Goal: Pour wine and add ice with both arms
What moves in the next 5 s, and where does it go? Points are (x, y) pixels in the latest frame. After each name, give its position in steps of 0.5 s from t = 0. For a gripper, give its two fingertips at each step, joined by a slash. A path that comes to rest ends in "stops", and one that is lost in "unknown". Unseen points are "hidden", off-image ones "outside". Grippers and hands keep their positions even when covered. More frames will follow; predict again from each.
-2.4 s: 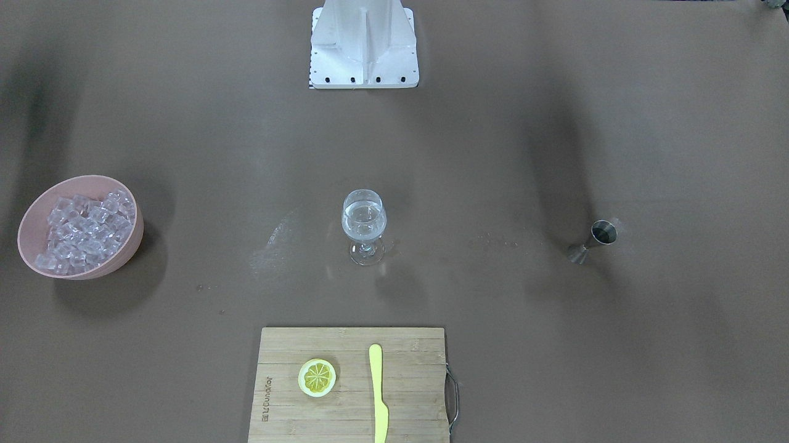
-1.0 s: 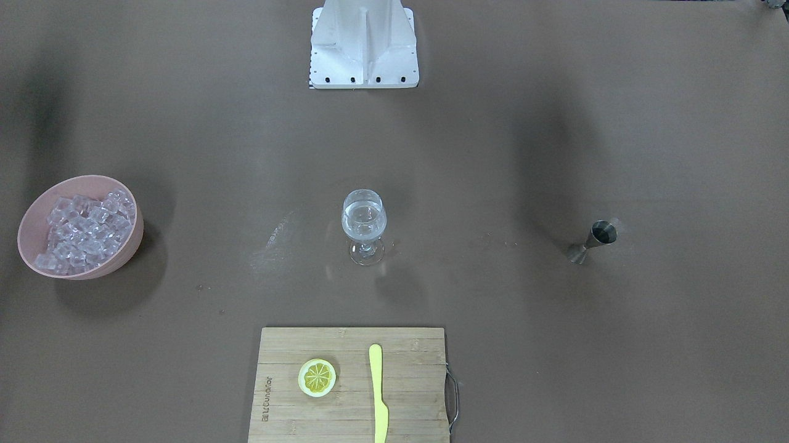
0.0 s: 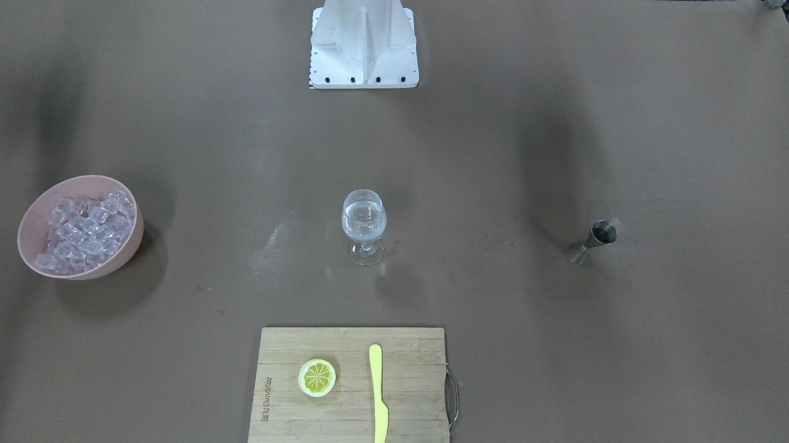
robot's left gripper: outside outside outside/(736, 156) (700, 188)/(646, 176) (649, 196)/(596, 196) (647, 223)/(597, 231) (628, 235)/(583, 244) (627, 235)/(583, 245) (629, 238)/(585, 248) (626, 241)/(582, 251) (618, 241)/(575, 250)

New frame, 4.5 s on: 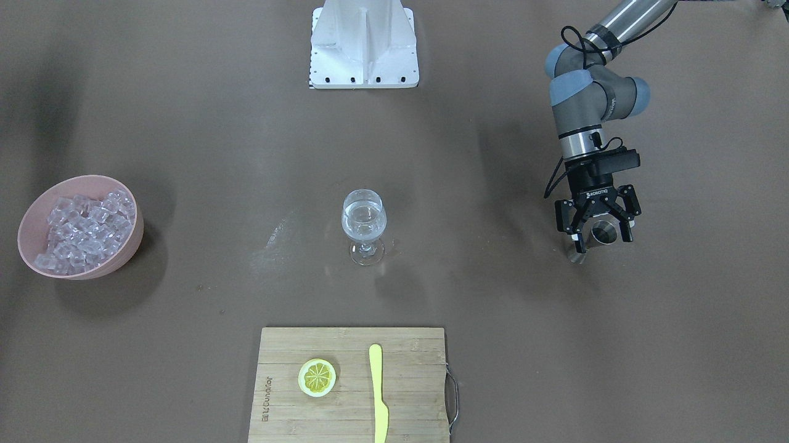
steel jigger: (593, 241) (593, 241) (593, 241) (592, 241) (592, 240) (575, 233) (557, 225) (524, 211) (475, 189) (440, 174) (434, 177)
robot's left gripper: (626, 241)/(583, 251) (618, 241)/(576, 250) (613, 246)/(579, 252) (603, 251)/(588, 254) (601, 250)/(587, 253) (593, 248)/(579, 250) (570, 241)/(556, 241) (528, 231)/(513, 227) (468, 206)/(454, 198) (430, 191)/(418, 181) (431, 196)/(419, 185)

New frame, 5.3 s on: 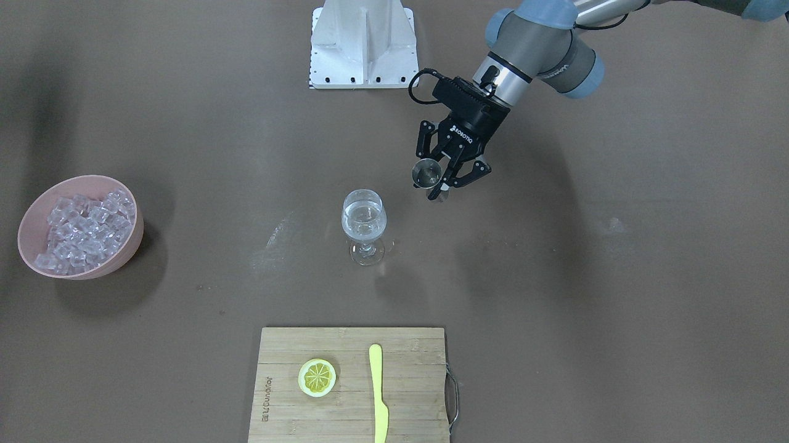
steel jigger: (430, 178) (417, 180) (411, 181) (406, 182) (401, 183) (396, 181) (393, 180) (394, 179) (394, 178) (397, 178) (403, 179)
robot's left gripper: (430, 197)/(417, 187) (415, 197)/(402, 187) (408, 199)/(396, 189) (405, 200)/(394, 190) (404, 200)/(392, 190) (399, 197)/(388, 187) (401, 197)/(390, 188) (405, 196)/(395, 188) (399, 192)/(389, 185) (400, 195)/(391, 188) (409, 193)/(400, 187)

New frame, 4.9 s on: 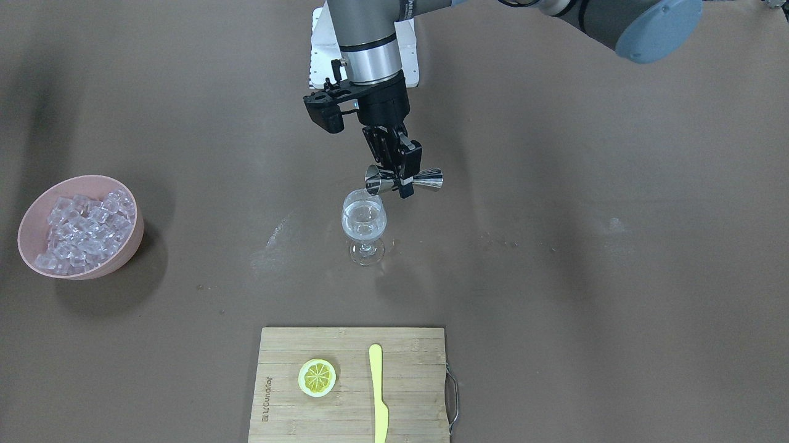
steel jigger: (403, 180) (403, 176) (402, 172) (402, 170) (401, 169) (394, 164) (403, 169) (425, 181) (475, 194) (526, 207) (576, 221)
robot's left gripper: (408, 195)/(399, 188) (406, 192)/(399, 187) (406, 188)/(400, 183) (407, 185)/(401, 181) (407, 186)/(401, 181) (396, 179)/(390, 173) (399, 184)/(390, 176) (427, 199)/(416, 188) (476, 216)/(461, 205) (522, 220)/(504, 213) (586, 239)/(568, 238)

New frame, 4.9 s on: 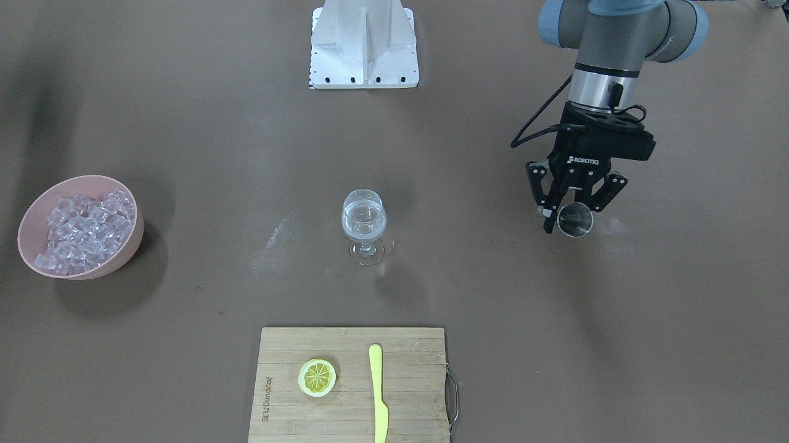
steel jigger: (567, 217) (609, 237) (618, 242) (625, 245) (619, 252) (610, 259) (603, 262) (599, 261) stops
robot's left gripper: (573, 235)/(555, 233) (617, 252)/(602, 254) (634, 251)/(619, 256) (635, 256)/(621, 261) (619, 267)/(605, 272) (613, 273)/(599, 277) (609, 271)/(596, 276) (609, 269)/(591, 274) (621, 259)/(582, 270) (617, 249)/(573, 257) (633, 233)/(584, 237)

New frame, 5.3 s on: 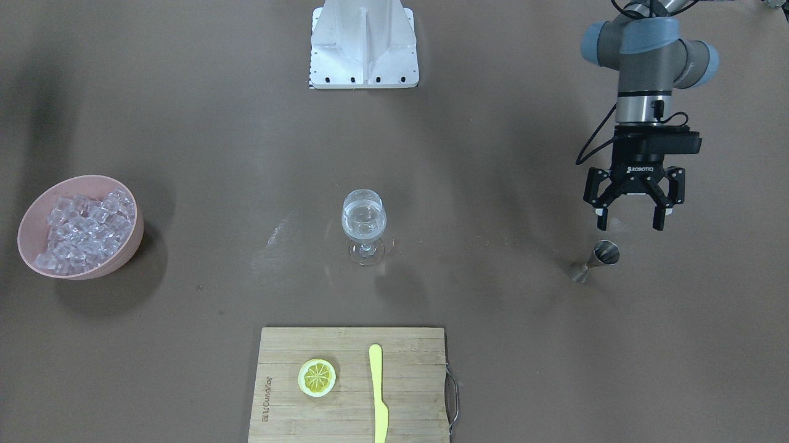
robot's left gripper: (654, 229)/(602, 229) (741, 221)/(679, 214) outside/(784, 184) outside outside outside stops
robot's right gripper: outside outside outside outside outside outside outside (73, 185)/(15, 186) (105, 213)/(52, 217) (110, 219)/(59, 222) (115, 220)/(69, 222)

